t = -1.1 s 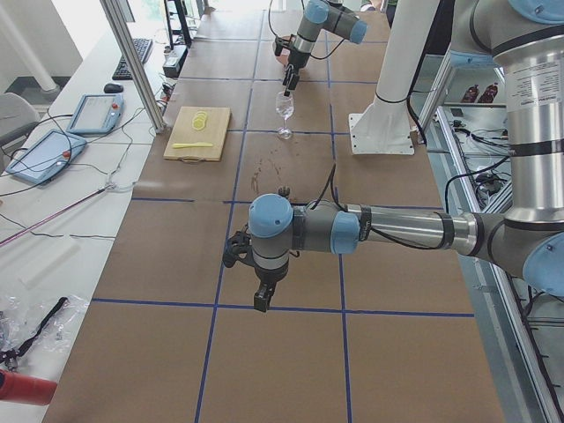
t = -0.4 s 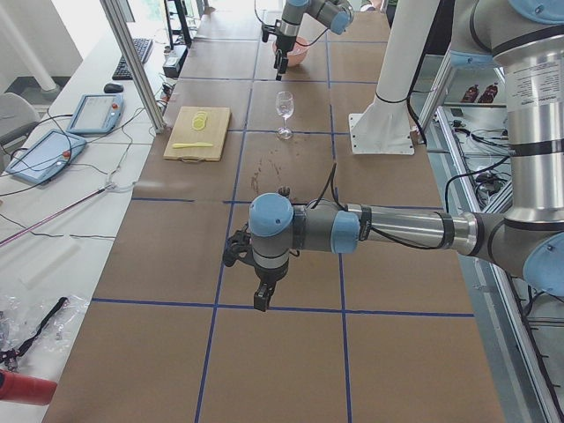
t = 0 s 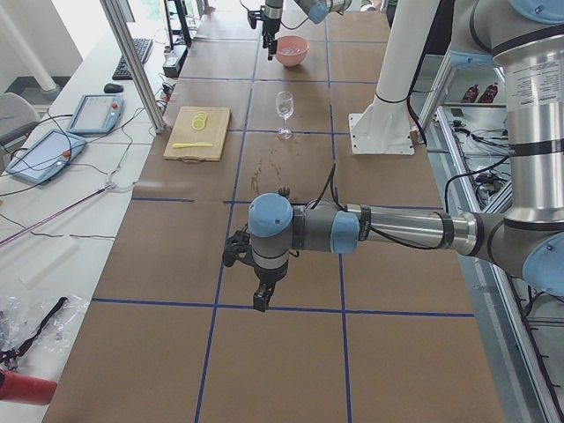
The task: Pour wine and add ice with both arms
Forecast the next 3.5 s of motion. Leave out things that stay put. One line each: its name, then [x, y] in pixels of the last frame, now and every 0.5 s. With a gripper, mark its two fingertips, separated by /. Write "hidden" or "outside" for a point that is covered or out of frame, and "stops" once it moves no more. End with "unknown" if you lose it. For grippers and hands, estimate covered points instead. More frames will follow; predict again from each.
robot's left gripper: [265, 307]/[278, 277] [264, 307]/[277, 277] [278, 317]/[289, 286] [287, 323]/[294, 290] [282, 315]/[290, 283] [280, 313]/[288, 280] stops
robot's right gripper: [270, 56]/[265, 45] [277, 25]/[273, 16] [291, 12]/[290, 3] [299, 8]/outside stops

